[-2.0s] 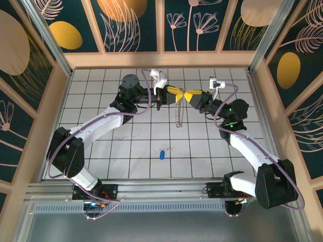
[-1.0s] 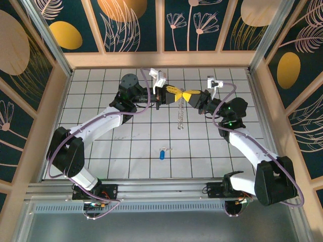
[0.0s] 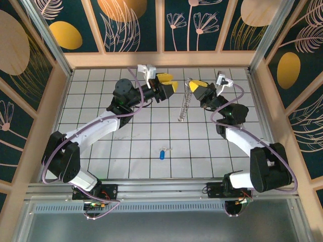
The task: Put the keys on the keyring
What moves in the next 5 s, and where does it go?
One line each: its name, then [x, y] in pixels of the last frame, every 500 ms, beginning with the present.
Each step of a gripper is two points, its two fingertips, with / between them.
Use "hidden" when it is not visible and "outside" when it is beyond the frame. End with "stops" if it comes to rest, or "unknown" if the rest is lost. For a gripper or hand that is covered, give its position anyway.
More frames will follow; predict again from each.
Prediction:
large metal keyring with clips: [186, 100] [184, 93] [184, 91] [181, 93] [181, 93] [181, 94] [180, 95] [183, 98] [186, 100] [182, 108] [179, 114]
robot's left gripper: [172, 77]/[177, 83] [177, 76]/[179, 80] [177, 74]/[178, 78] [180, 75]/[180, 78] [180, 74]/[180, 76] [181, 75]/[181, 76] [182, 75]/[182, 75] [183, 81]/[183, 81] [185, 79]/[185, 79] [183, 94]/[183, 94] [182, 98]/[182, 98]
robot's right gripper: [191, 82]/[191, 82] [189, 76]/[189, 76] [188, 74]/[188, 74] [188, 74]/[188, 74] [186, 75]/[186, 75] [186, 75]/[186, 75] [186, 75]/[186, 75] [200, 76]/[200, 74] [202, 85]/[205, 83] [196, 91]/[199, 89] [190, 95]/[191, 94]

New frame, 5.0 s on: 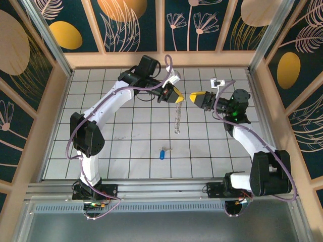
large metal keyring with clips: [179, 114] [179, 115] [180, 113] [180, 114] [179, 114] [182, 107] [188, 102] [187, 99] [180, 99] stops
robot's left gripper: [182, 98]/[182, 98] [182, 99]/[182, 100] [182, 98]/[182, 98] [182, 99]/[182, 99] [182, 97]/[182, 97] [178, 87]/[180, 91] [175, 81]/[178, 86] [177, 82]/[178, 83] [181, 84]/[181, 86] [179, 87]/[180, 88] [177, 87]/[178, 88]
robot's right gripper: [190, 95]/[191, 94] [187, 97]/[187, 96] [185, 100]/[185, 99] [184, 100]/[184, 99] [184, 99]/[184, 99] [188, 94]/[188, 94] [193, 88]/[193, 88] [192, 85]/[192, 85] [186, 87]/[186, 87] stops

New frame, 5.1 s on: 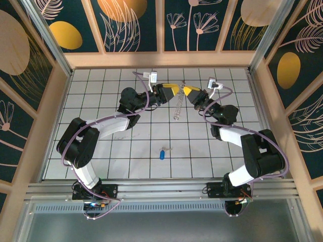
large metal keyring with clips: [180, 100] [176, 102] [176, 101] [178, 101] [186, 104] [183, 109] [180, 109] [181, 110] stops
robot's left gripper: [177, 86]/[178, 88] [178, 86]/[178, 88] [178, 86]/[178, 87] [178, 87]/[178, 87] [182, 90]/[182, 90] [183, 94]/[183, 94] [181, 93]/[181, 93] [183, 96]/[183, 96] stops
robot's right gripper: [185, 87]/[185, 87] [182, 87]/[182, 87] [181, 87]/[181, 87] [181, 87]/[181, 87] [197, 84]/[198, 82] [194, 92]/[196, 90] [195, 95]/[196, 94] [194, 97]/[195, 95] [190, 98]/[190, 95] [187, 98]/[187, 96] [186, 96]/[186, 96]

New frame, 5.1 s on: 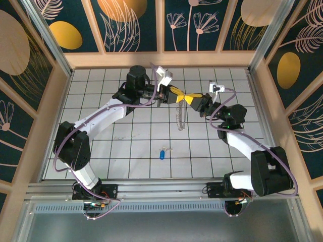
large metal keyring with clips: [181, 112] [185, 107] [184, 104] [183, 101] [182, 100] [182, 102] [182, 103] [182, 101] [185, 101] [182, 106] [175, 104]
robot's left gripper: [183, 96]/[183, 96] [175, 87]/[177, 92] [175, 83]/[176, 86] [180, 87]/[180, 89] [182, 88]/[182, 89] [183, 87]/[182, 87] [182, 87]/[182, 87] [182, 86]/[182, 86] [184, 88]/[184, 88] [180, 91]/[180, 92] [177, 91]/[177, 91]
robot's right gripper: [186, 96]/[186, 96] [189, 93]/[189, 93] [191, 89]/[191, 89] [189, 85]/[189, 85] [187, 86]/[187, 86] [186, 86]/[186, 86] [186, 86]/[186, 86] [186, 85]/[186, 85] [200, 83]/[201, 82] [200, 97]/[201, 97] [199, 102]/[200, 102]

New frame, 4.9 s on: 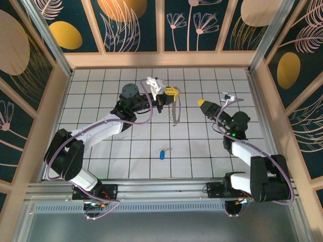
large metal keyring with clips: [176, 106] [170, 97] [156, 92] [150, 91] [148, 90] [146, 89] stops
key with blue tag: [164, 153] [164, 153] [164, 153] [164, 153] [164, 153] [164, 153] [164, 153] [164, 153] [164, 153] [164, 155] [166, 147]
robot's left gripper: [178, 92]/[178, 92] [167, 84]/[167, 84] [153, 81]/[154, 81] [144, 75]/[144, 75] [139, 74]/[139, 75] stops
robot's right gripper: [199, 99]/[201, 100] [188, 117]/[190, 118] [173, 132]/[177, 132] [160, 140]/[164, 138] [158, 147]/[162, 144] [158, 148]/[162, 146] [158, 148]/[161, 146] [158, 150]/[161, 147] [158, 150]/[161, 148] [160, 150]/[160, 150] [162, 139]/[162, 139]

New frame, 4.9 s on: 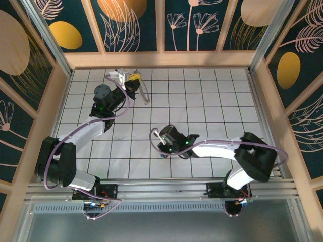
large metal keyring with clips: [143, 89] [146, 94] [153, 98] [160, 102] [167, 105] [170, 104] [173, 106] [176, 106] [177, 109] [178, 105] [178, 104]
key with blue tag: [164, 153] [177, 123] [181, 116] [186, 110] [190, 104] [189, 101] [187, 100] [184, 100] stops
robot's left gripper: [139, 75]/[139, 75] [142, 77]/[142, 77] [146, 80]/[146, 80] [161, 90]/[161, 90] [167, 90]/[167, 90] [173, 92]/[173, 92] [173, 90]/[173, 90] [176, 93]/[176, 93] [178, 94]/[178, 94] stops
robot's right gripper: [161, 146]/[161, 146] [176, 118]/[176, 118] [184, 109]/[184, 109] [188, 104]/[188, 104] [191, 99]/[191, 99] [193, 95]/[193, 95] [189, 94]/[189, 94] [185, 95]/[185, 95] stops

